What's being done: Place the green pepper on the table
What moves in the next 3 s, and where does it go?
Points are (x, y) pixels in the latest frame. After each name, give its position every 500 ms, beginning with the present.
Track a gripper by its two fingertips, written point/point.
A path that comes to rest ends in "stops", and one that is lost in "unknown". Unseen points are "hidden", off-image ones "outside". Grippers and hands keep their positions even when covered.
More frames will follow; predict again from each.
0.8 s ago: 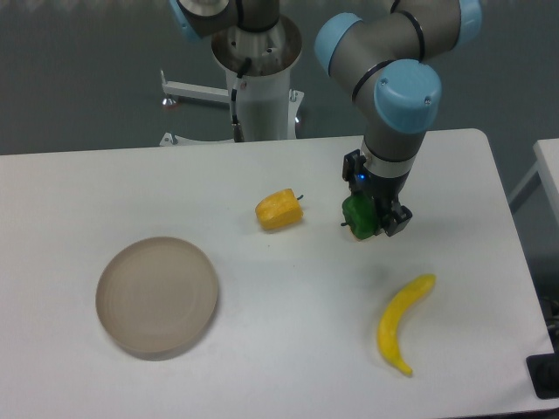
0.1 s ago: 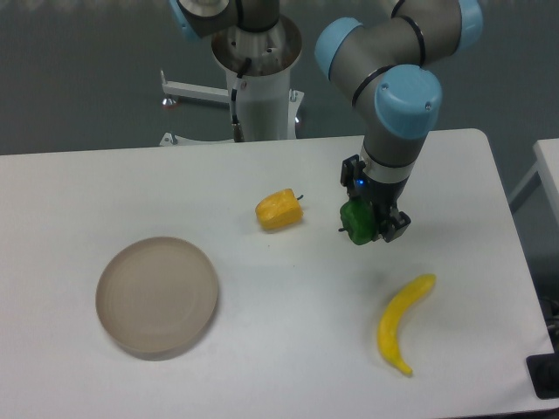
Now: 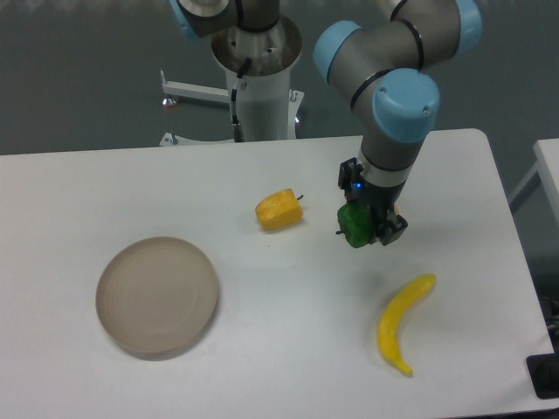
green bell pepper: (358, 224) (328, 264) (289, 308) (275, 326) (269, 333) stops
gripper: (367, 234)/(356, 220) (335, 276)/(324, 262) (299, 312)/(287, 300) (286, 344)/(257, 313) (295, 315)/(262, 281) (347, 260)/(314, 225) (366, 229)/(339, 191)

